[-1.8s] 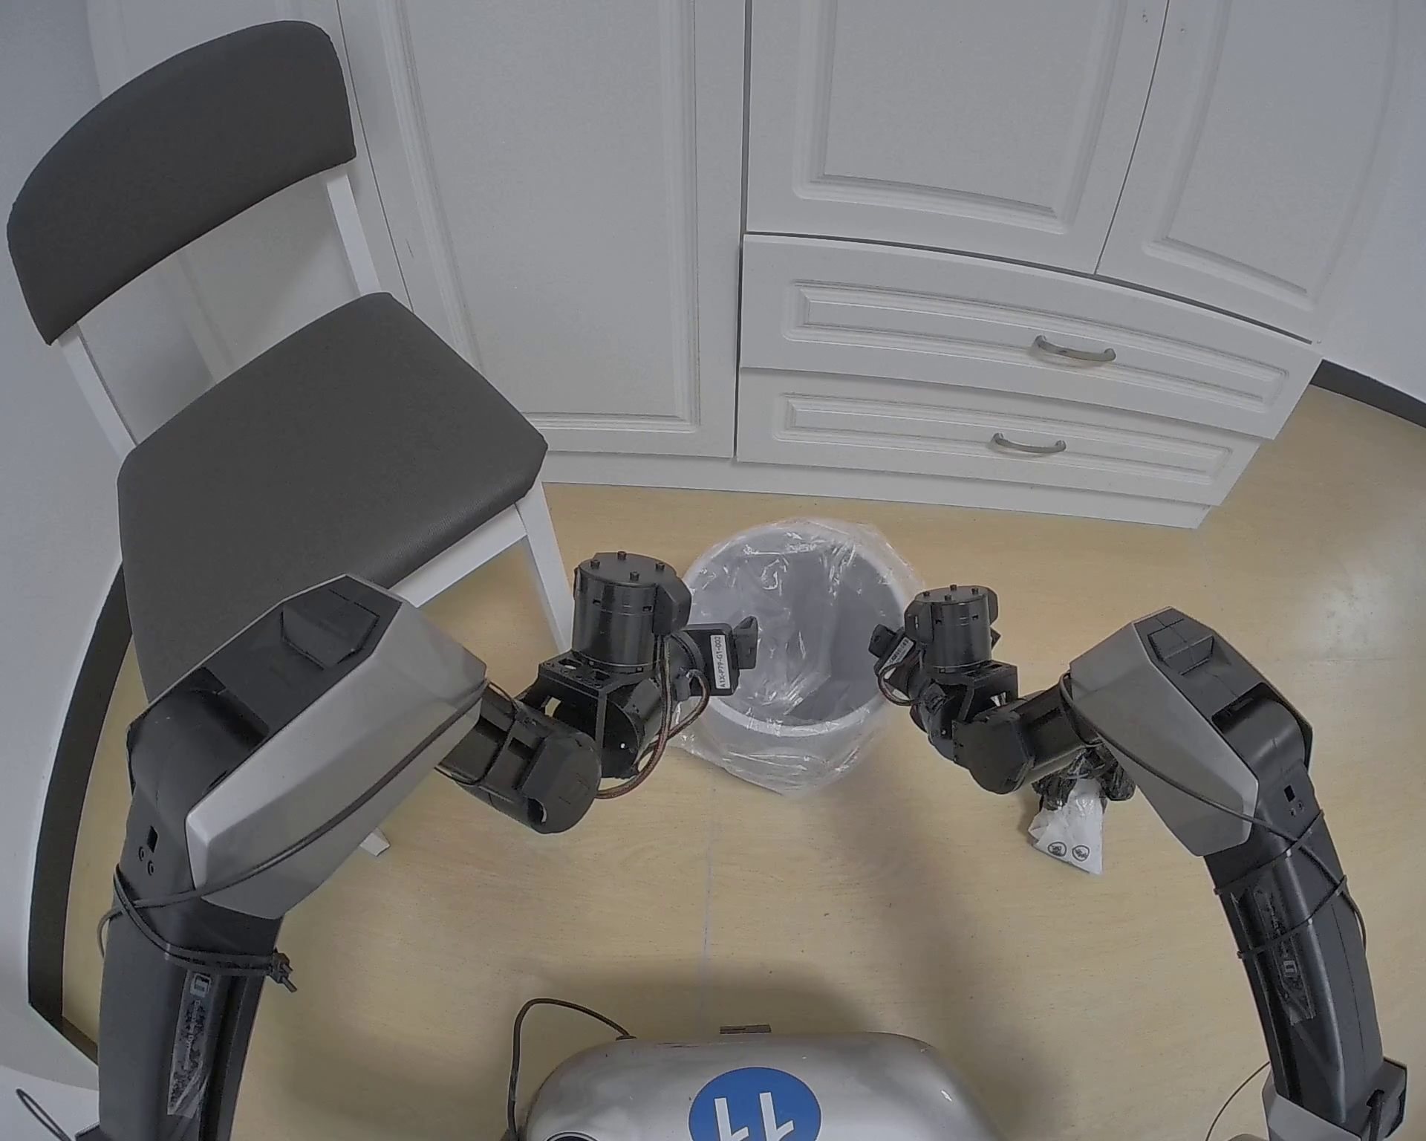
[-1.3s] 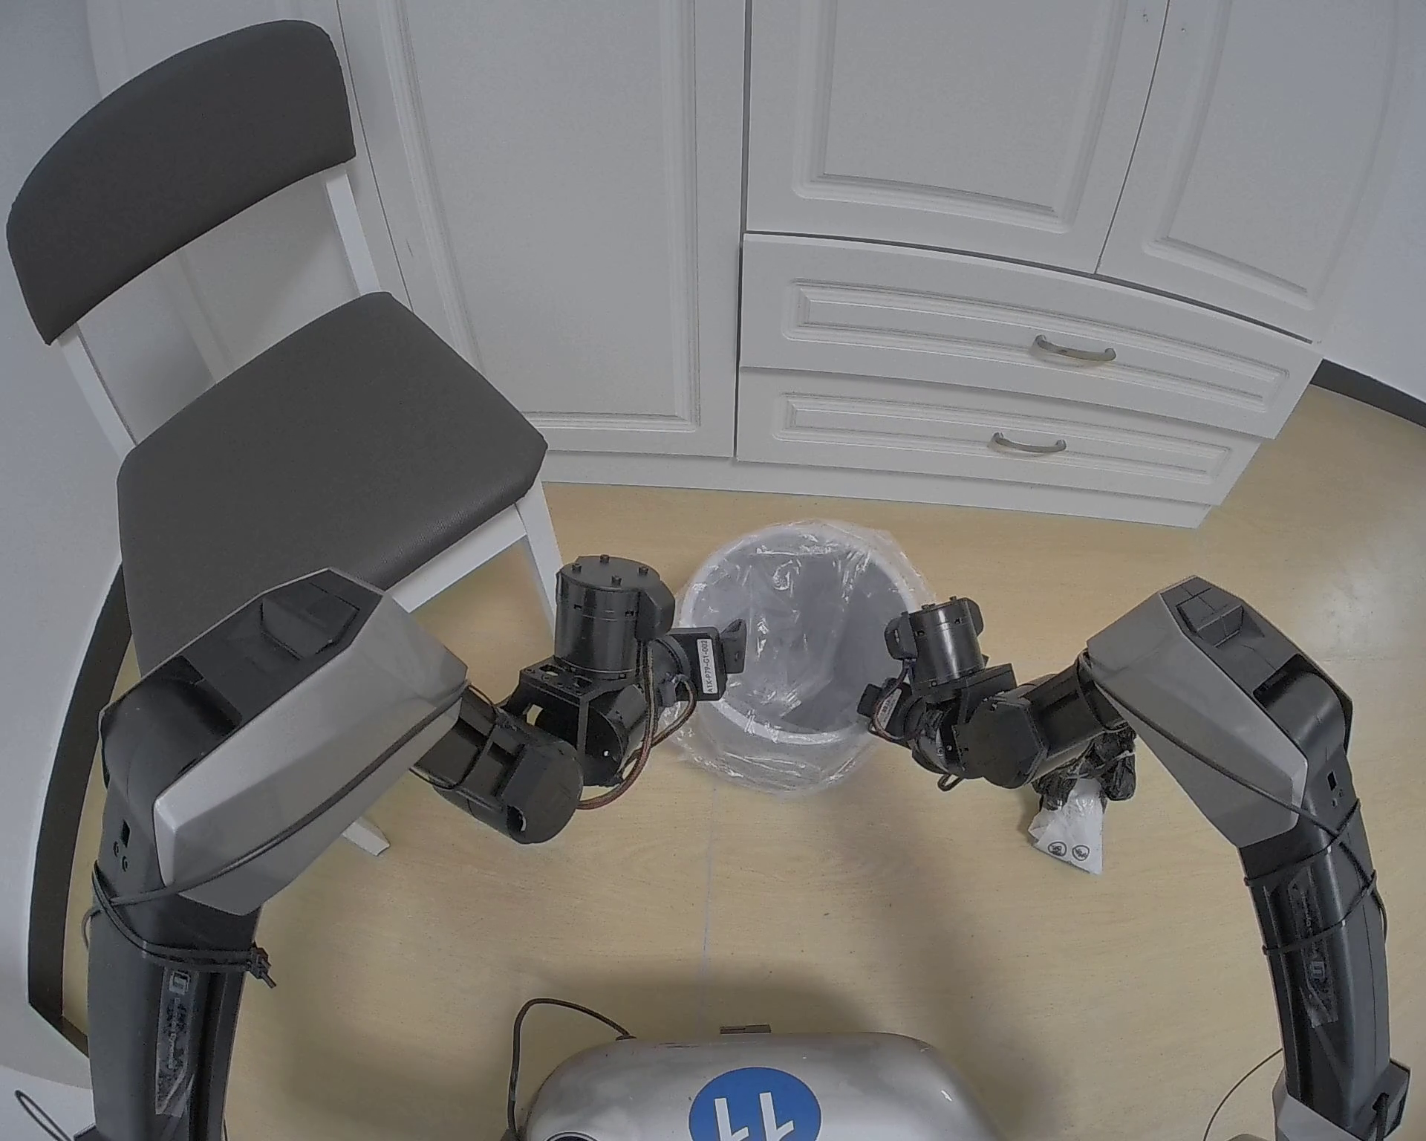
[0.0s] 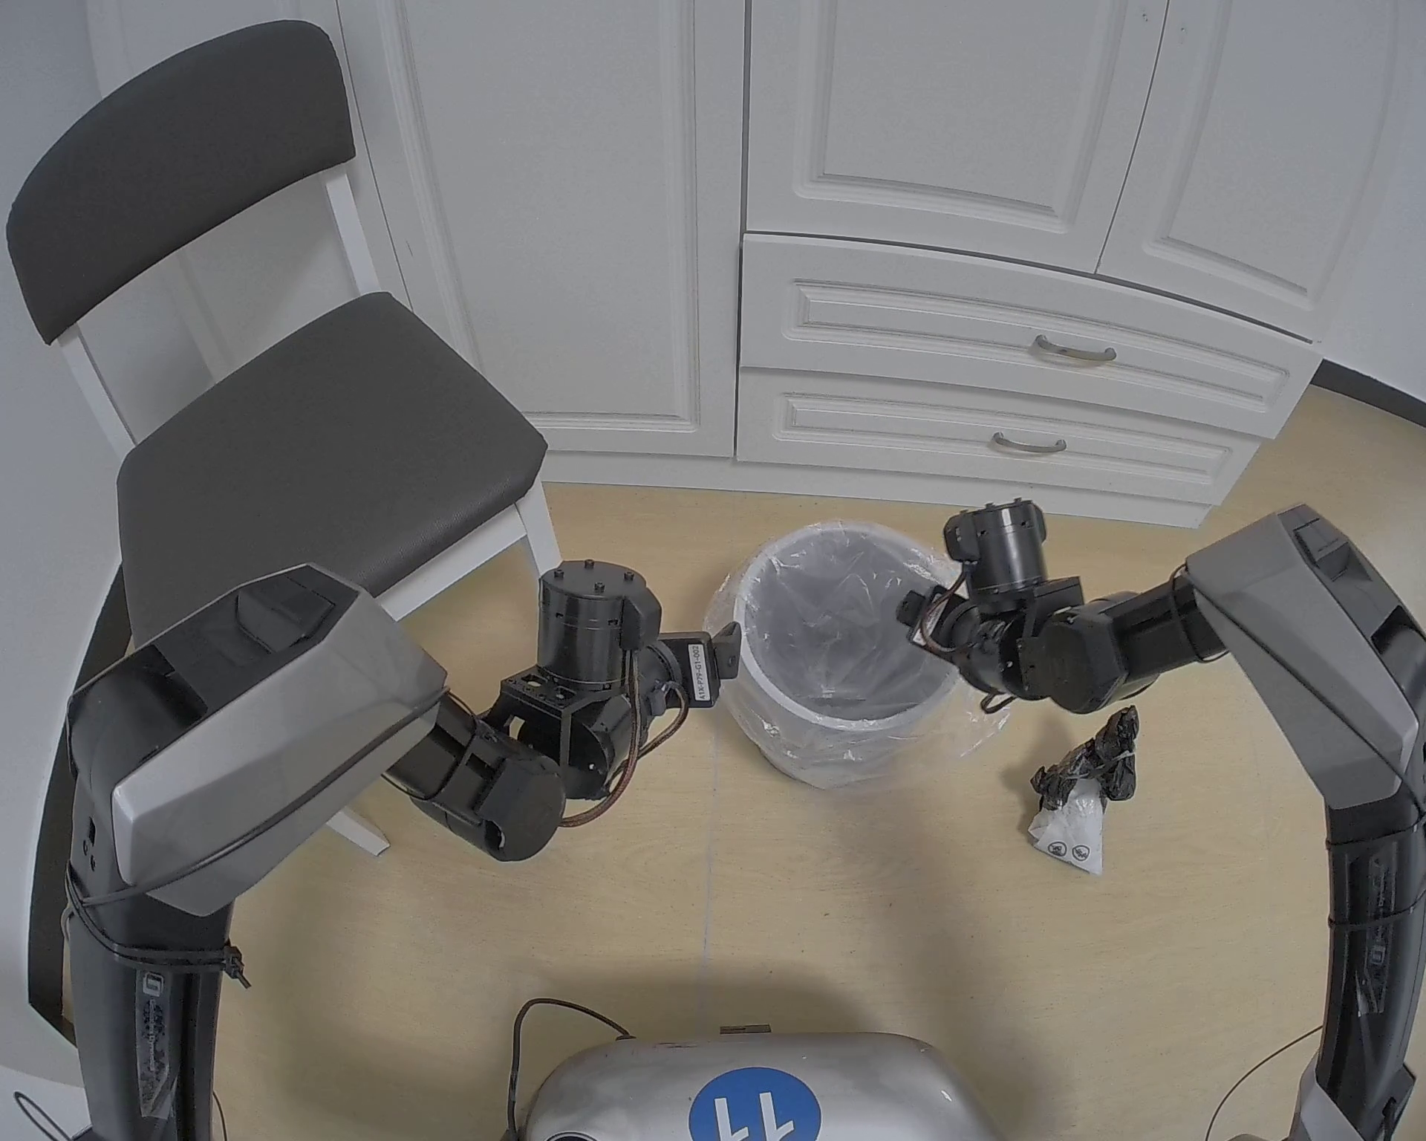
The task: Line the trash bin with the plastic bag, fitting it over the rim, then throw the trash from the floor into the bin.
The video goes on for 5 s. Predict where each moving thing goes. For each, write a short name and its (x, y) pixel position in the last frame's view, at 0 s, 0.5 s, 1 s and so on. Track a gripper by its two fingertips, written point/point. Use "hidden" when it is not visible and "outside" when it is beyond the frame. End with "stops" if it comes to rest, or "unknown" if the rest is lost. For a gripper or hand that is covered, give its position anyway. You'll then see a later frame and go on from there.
robot's left gripper: (621, 633)/(731, 628) (595, 660)/(708, 656) (551, 618)/(672, 608) (498, 534)/(631, 511) (479, 535)/(624, 532) (412, 552)/(568, 567) (283, 582)/(428, 605) (219, 547)/(354, 565) (194, 534)/(326, 551) (187, 526)/(319, 546) (185, 526)/(319, 551)
robot's right gripper: (906, 611)/(993, 656) (981, 615)/(1061, 651) (979, 680)/(1053, 709) (951, 719)/(1022, 750) (978, 735)/(1053, 761) (1065, 674)/(1151, 686) (1178, 676)/(1262, 678) (1150, 728)/(1226, 735) (1111, 721)/(1169, 757) (1092, 709)/(1143, 754) (1064, 729)/(1117, 772)

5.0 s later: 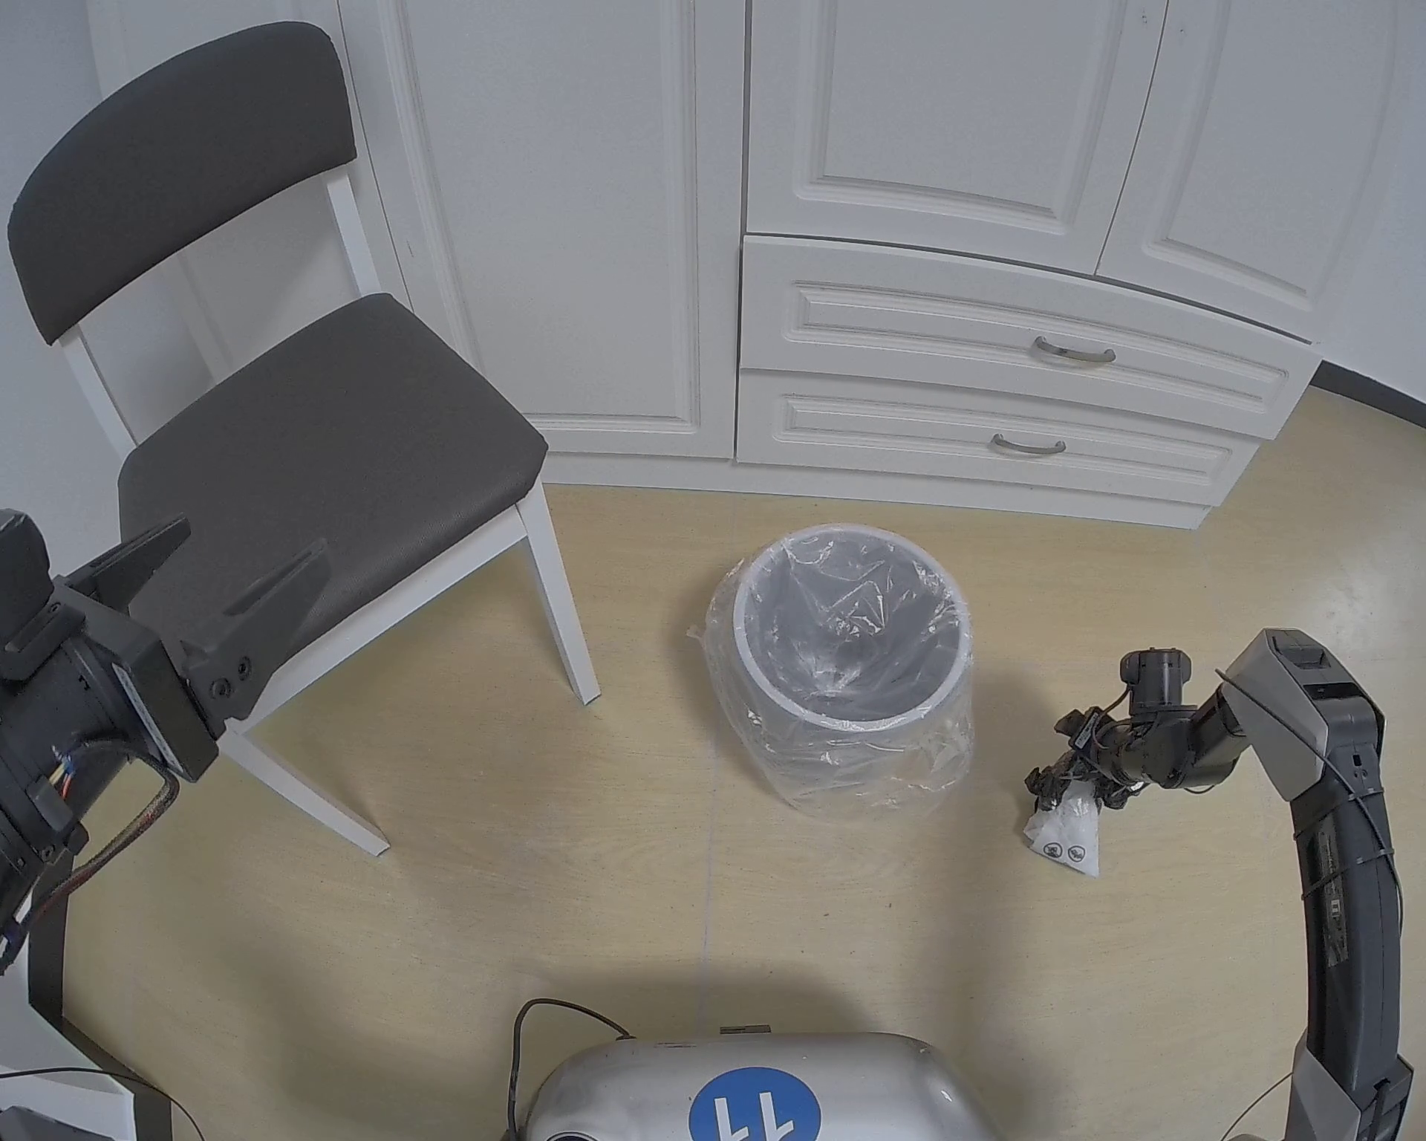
white round trash bin: (847, 642) (847, 642) (847, 642) (847, 642) (847, 642) (847, 642) (847, 642) (847, 642) (847, 642) (842, 655) (842, 671)
clear plastic bag: (840, 666) (840, 666) (840, 666) (840, 666) (840, 666) (840, 666) (840, 666) (840, 666) (840, 666) (835, 680) (838, 695)
crumpled black and white wrapper: (1076, 798) (1076, 800) (1071, 802) (1080, 811) (1124, 796) (1139, 748) (1143, 697) (1090, 665) (1000, 664) (985, 671) (963, 655)
robot's left gripper: (185, 526)/(319, 551) (174, 521)/(304, 544) (166, 520)/(295, 543) (166, 521)/(295, 544) (147, 508)/(273, 533) (136, 496)/(259, 517) (136, 497)/(259, 518) (136, 486)/(257, 502) (124, 465)/(249, 488) (138, 501)/(274, 553) (138, 501)/(274, 553)
robot's right gripper: (1064, 729)/(1117, 772) (1065, 734)/(1118, 777) (1092, 756)/(1096, 759) (1094, 759)/(1097, 761) (1129, 770)/(1133, 769) (1146, 713)/(1152, 710) (1156, 663)/(1161, 659) (1103, 637)/(1110, 632) (1011, 634)/(1019, 631) (994, 642)/(1001, 639) (976, 623)/(983, 621)

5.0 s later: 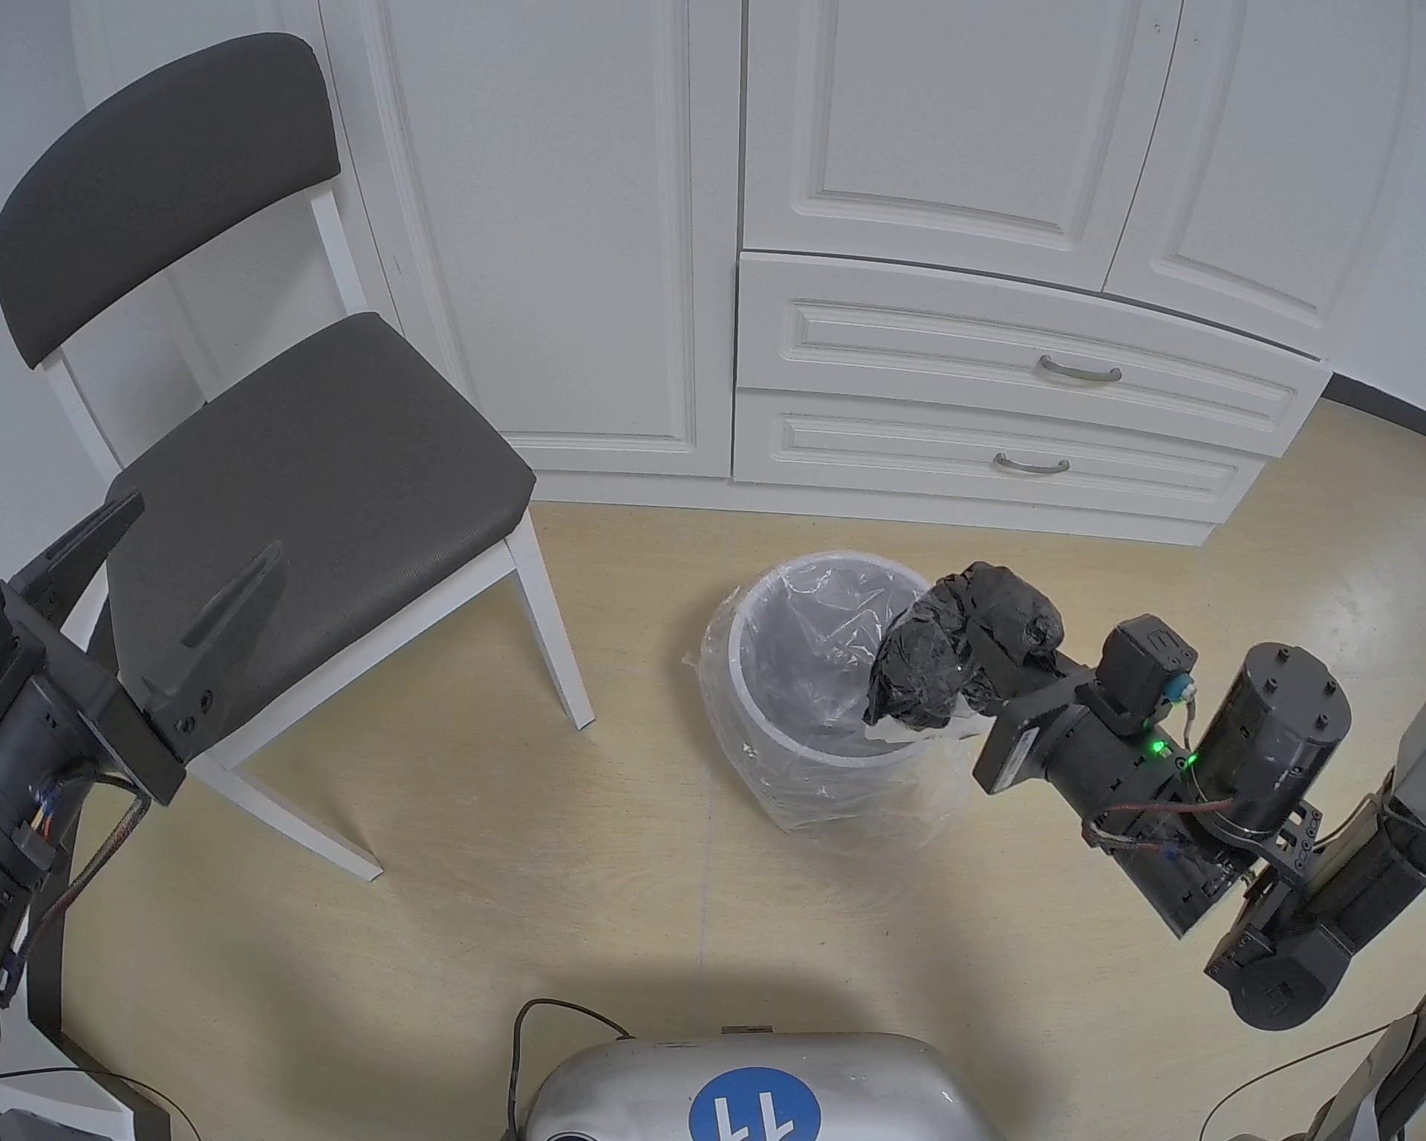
crumpled black and white wrapper: (963, 655) (931, 490) (905, 512) (879, 533) (860, 582) (868, 602) (869, 617) (869, 630) stops
robot's left gripper: (138, 501)/(274, 553) (136, 496)/(271, 546) (141, 500)/(288, 578) (80, 495)/(225, 584) (90, 494)/(236, 582) stops
robot's right gripper: (976, 623)/(983, 621) (956, 447)/(963, 448) (934, 403)/(940, 405) (897, 492)/(903, 493) (880, 547)/(885, 549) (890, 568)/(895, 570) (895, 589)/(900, 591) (895, 599)/(900, 601) (892, 577)/(897, 579) (899, 578)/(904, 580) (884, 601)/(889, 602)

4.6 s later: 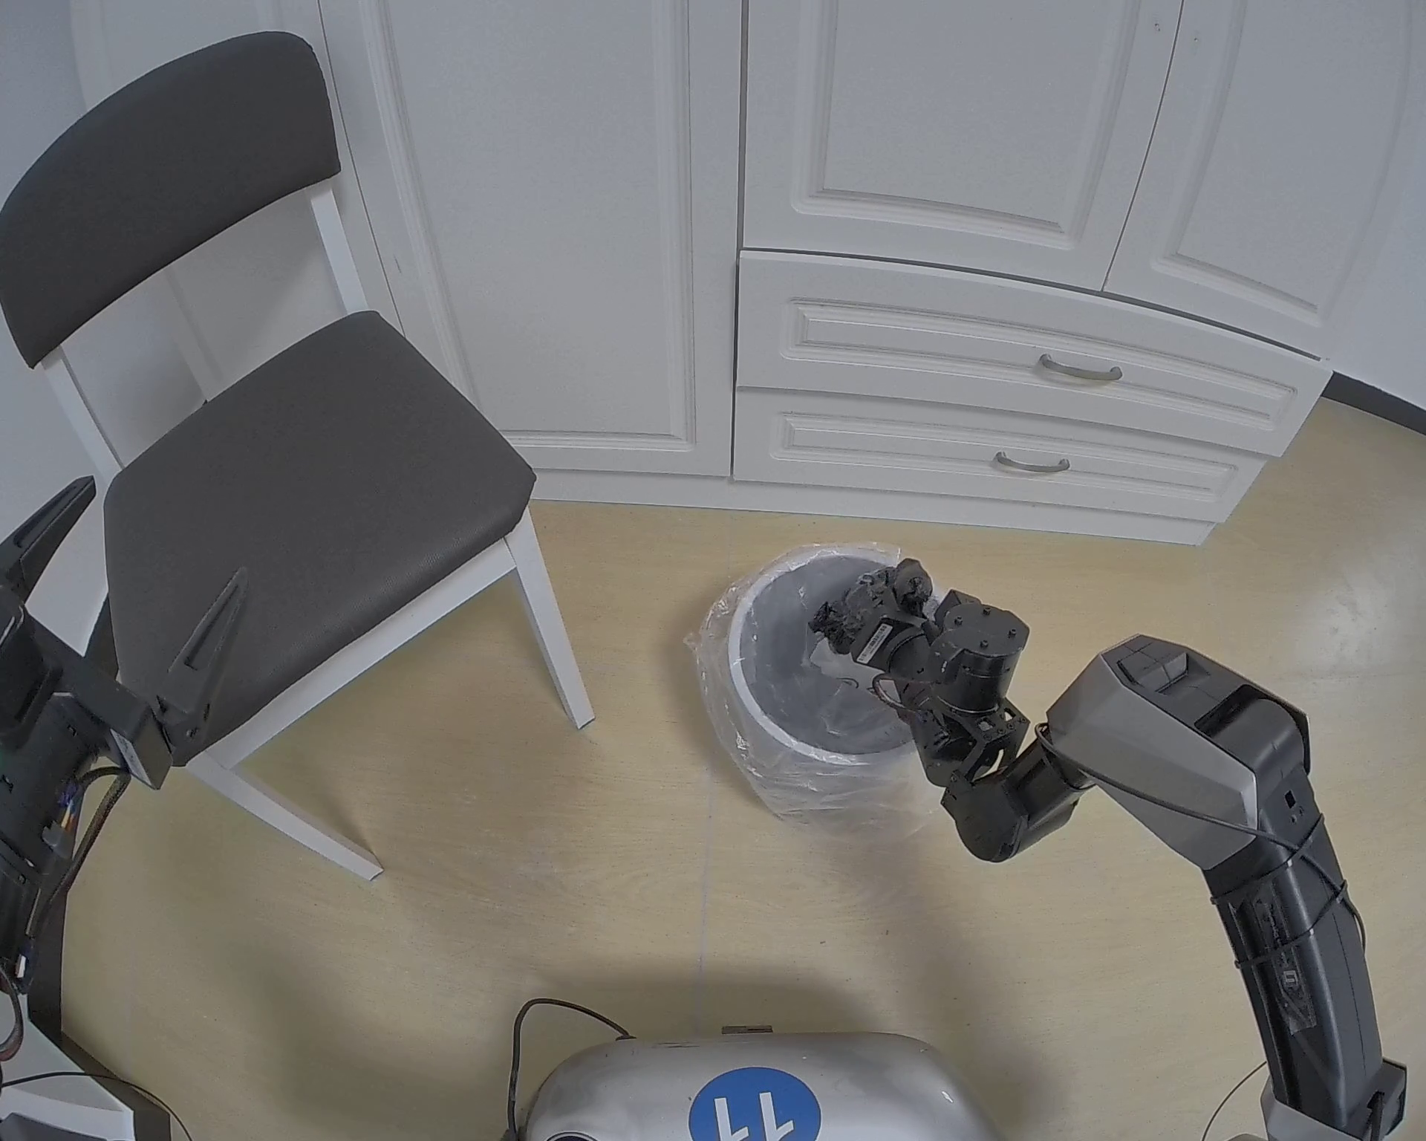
crumpled black and white wrapper: (869, 626) (866, 634) (863, 643) (860, 651) (858, 669) (857, 655) (846, 673) (851, 668) (842, 652) stops
robot's left gripper: (90, 489)/(236, 576) (88, 488)/(234, 574) (92, 489)/(239, 575) (55, 471)/(193, 529) (49, 471)/(185, 525) (50, 473)/(186, 528) (52, 473)/(190, 531) (55, 473)/(193, 533) (56, 477)/(194, 538) (71, 485)/(212, 551) (131, 526)/(271, 581)
robot's right gripper: (892, 591)/(896, 593) (882, 601)/(887, 603) (882, 615)/(886, 617) (883, 609)/(888, 611) (884, 621)/(888, 624) (878, 606)/(883, 608) (868, 632)/(873, 634) (853, 602)/(910, 635) (841, 558)/(919, 609) (825, 535)/(920, 582) (876, 587)/(999, 558)

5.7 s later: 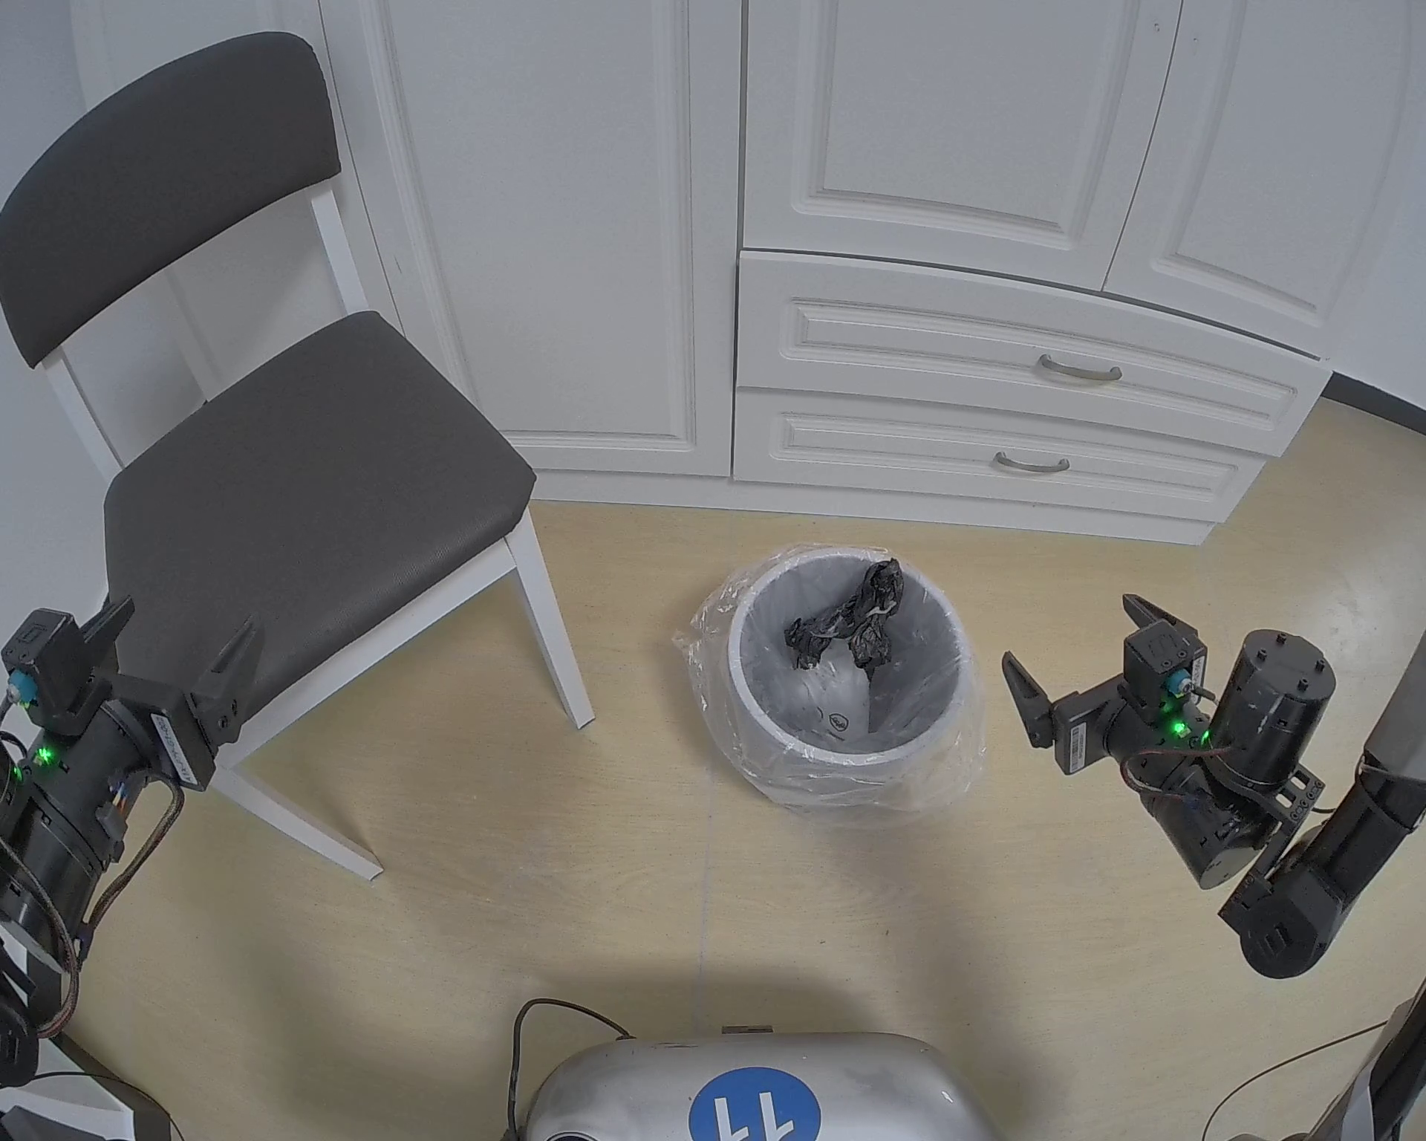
robot's left gripper: (129, 605)/(252, 622) (147, 624)/(260, 614) (116, 581)/(218, 559) outside/(78, 500) outside outside outside outside outside outside (13, 925)/(106, 960)
robot's right gripper: (1012, 657)/(1125, 602) (997, 709)/(1102, 681) (1065, 742)/(1168, 712) (1289, 558)/(1375, 581) outside outside outside outside outside outside outside

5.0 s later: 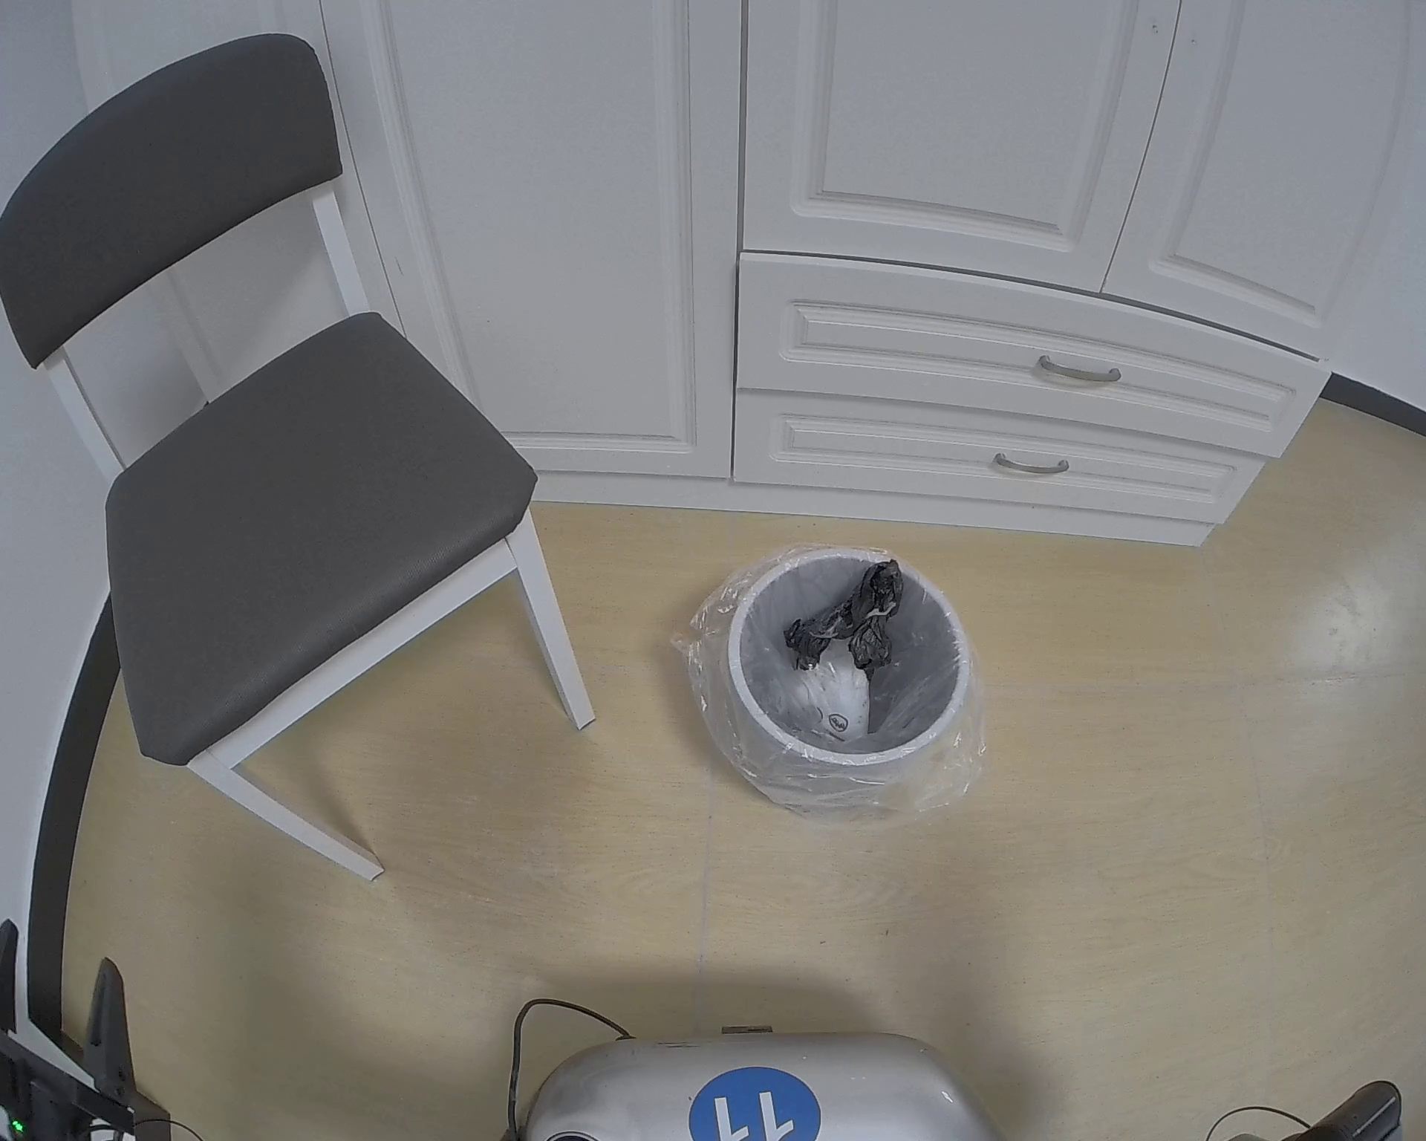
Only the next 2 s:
robot's left gripper: (13, 925)/(106, 960) (58, 954)/(160, 1004) stops
robot's right gripper: outside (1401, 897)/outside (1345, 952)/(1419, 908) (1324, 975)/(1401, 921) (1325, 974)/(1402, 920)

